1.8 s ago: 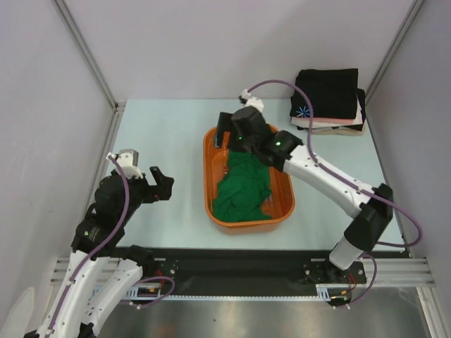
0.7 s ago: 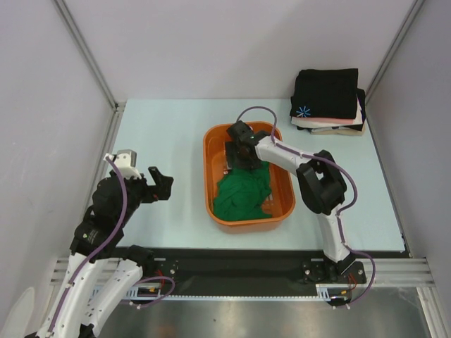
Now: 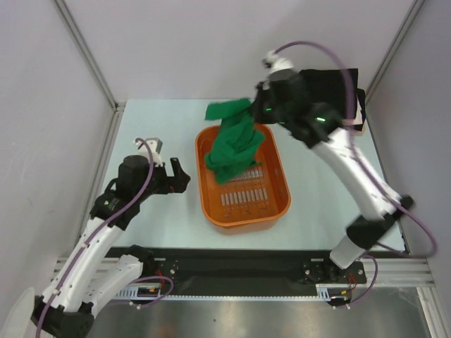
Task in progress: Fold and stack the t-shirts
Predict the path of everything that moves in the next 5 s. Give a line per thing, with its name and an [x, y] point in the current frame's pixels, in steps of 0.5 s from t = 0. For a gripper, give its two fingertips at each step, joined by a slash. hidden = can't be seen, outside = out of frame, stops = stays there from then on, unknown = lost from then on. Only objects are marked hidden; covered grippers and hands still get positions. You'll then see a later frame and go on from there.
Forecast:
green t-shirt: [233, 142] [310, 177] [318, 189] [300, 186] [273, 188] [243, 191] [234, 192] stops
orange plastic basket: [242, 178] [233, 174] [187, 143] [152, 119] [144, 114] [143, 114] [143, 114] [142, 109] stops
robot's left gripper: [165, 177]/[189, 177] [201, 166]/[201, 166] [148, 143]/[148, 143] [112, 128]/[118, 110] [111, 124]/[120, 101] [110, 142]/[125, 123] [138, 162]/[148, 150] [160, 121]/[171, 110] [155, 126]/[170, 113] [126, 164]/[143, 149] [146, 196]/[162, 182]
robot's right gripper: [251, 111]/[251, 111] [367, 102]/[367, 102] [324, 130]/[324, 130] [312, 139]/[312, 139] [236, 114]/[236, 114] [294, 135]/[305, 148] [276, 172]/[294, 178] [229, 227]/[249, 221] [191, 236]/[211, 226] [188, 227]/[201, 220] [223, 219]/[223, 219]

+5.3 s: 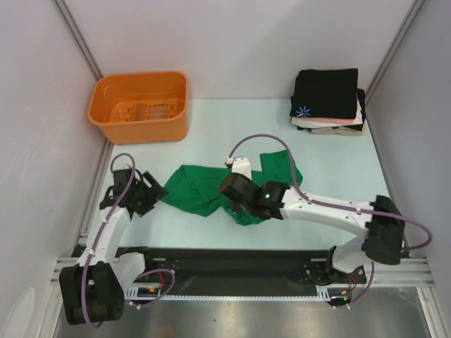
green t-shirt: [235, 188] [235, 187] [235, 184] [234, 163] [235, 177] [238, 189] [235, 191] stops
robot's left gripper: [153, 206]/[167, 193] [157, 206]/[165, 197] [163, 188]/[163, 188] [117, 126]/[117, 126] [89, 127]/[89, 127] [124, 127]/[124, 127] [156, 132]/[159, 130] [140, 146]/[159, 131] [148, 209]/[164, 192] [161, 241]/[182, 228] [159, 250]/[177, 237]
robot's right gripper: [234, 201]/[234, 201] [255, 193]/[255, 193] [280, 183]/[280, 183] [348, 140]/[348, 140] [397, 132]/[397, 132] [340, 90]/[340, 90] [278, 102]/[296, 99] [272, 131]/[293, 129] [278, 194]/[299, 198] [271, 217]/[292, 221] [272, 220]/[292, 225]

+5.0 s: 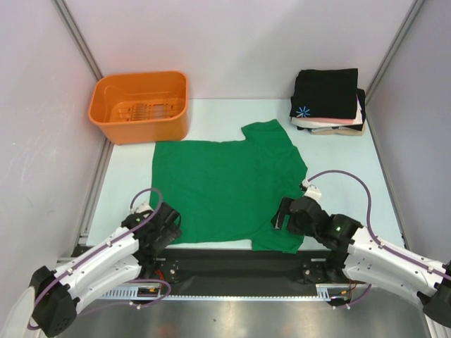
green t-shirt: [233, 191] [230, 192] [230, 192] [230, 190] [232, 178] [233, 172] stops
robot's left gripper: [161, 250]/[176, 236] [166, 246]/[168, 244] [170, 233]/[170, 233] [173, 223]/[173, 223] [171, 204]/[171, 204] [174, 190]/[174, 190] [163, 186]/[176, 181] [154, 189]/[167, 181] [168, 202]/[177, 198] [171, 204]/[171, 204] [157, 176]/[160, 174]
robot's right gripper: [272, 221]/[292, 225] [277, 226]/[294, 231] [284, 243]/[300, 247] [286, 227]/[286, 227] [284, 189]/[284, 189] [289, 173]/[289, 173] [284, 163]/[293, 165] [296, 170]/[311, 177] [294, 188]/[307, 194] stops

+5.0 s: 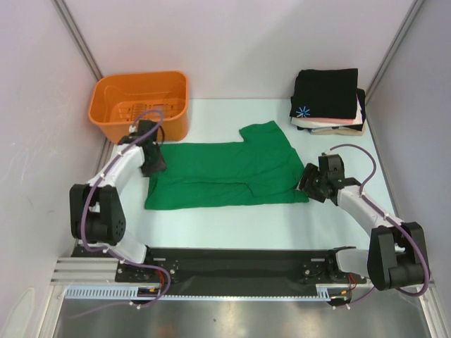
green t-shirt: [233, 172] [233, 172] [233, 172] [236, 171] [240, 174] [242, 182] stops
robot's left gripper: [151, 176]/[161, 172] [143, 202]/[162, 188] [152, 211]/[167, 195] [158, 200]/[158, 200] [163, 206]/[164, 206] [151, 194]/[168, 178] [142, 186]/[163, 175] [141, 185]/[162, 174] [140, 184]/[161, 173] stops
robot's right gripper: [295, 188]/[307, 194] [295, 192]/[308, 198] [295, 196]/[305, 201] [306, 187]/[306, 187] [318, 200]/[318, 200] [305, 179]/[320, 197] [287, 130]/[306, 136] [273, 132]/[290, 135] [279, 131]/[282, 131] [265, 137]/[265, 137] [270, 137]/[270, 137]

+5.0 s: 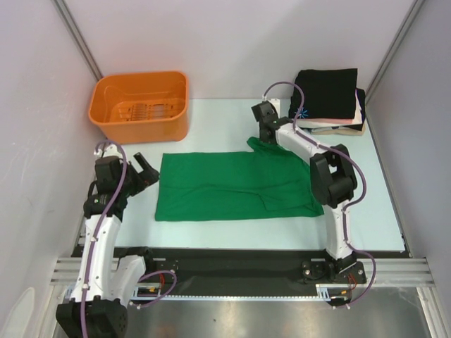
green t-shirt: [241, 184] [241, 185] [235, 189] [235, 190] [235, 192] [237, 190] [242, 183] [242, 183] [243, 189] [244, 194] [244, 194]
robot's left gripper: [136, 185]/[157, 173] [143, 172]/[160, 161] [157, 167]/[170, 158] [161, 160]/[169, 153] [166, 156]/[166, 156] [165, 153]/[165, 153] [164, 151]/[164, 151] [164, 151]/[164, 151] [162, 172]/[162, 172] [160, 179]/[160, 179] [147, 187]/[160, 177]
robot's right gripper: [271, 138]/[271, 138] [278, 150]/[278, 150] [278, 172]/[278, 172] [280, 173]/[280, 173] [283, 176]/[283, 176] [312, 162]/[312, 162] [301, 127]/[301, 127] [296, 124]/[296, 124] [309, 153]/[309, 153] [312, 173]/[312, 173] [311, 171]/[325, 182]

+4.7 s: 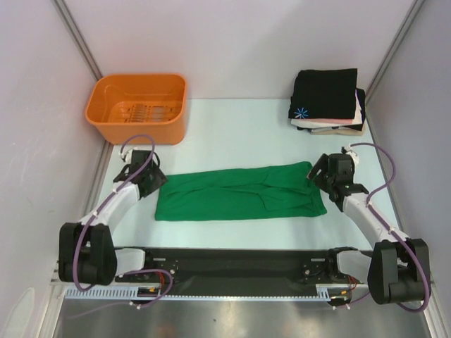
green t-shirt: [244, 194] [244, 194] [241, 193] [234, 182] [228, 174] [232, 172] [238, 173] [242, 177] stops
robot's left gripper: [152, 189]/[163, 180] [149, 197]/[162, 187] [161, 198]/[164, 195] [166, 200]/[166, 200] [195, 226]/[195, 226] [222, 236]/[222, 236] [235, 237]/[247, 231] [217, 230]/[232, 226] [214, 241]/[226, 239] [217, 243]/[229, 240] [226, 241]/[226, 241]
robot's right gripper: [309, 173]/[324, 183] [306, 187]/[319, 199] [303, 190]/[304, 191] [287, 152]/[287, 152] [257, 122]/[257, 122] [243, 115]/[243, 115] [241, 109]/[258, 106] [258, 104]/[278, 105] [271, 221]/[285, 225] [270, 240]/[276, 242] [271, 240]/[271, 240]

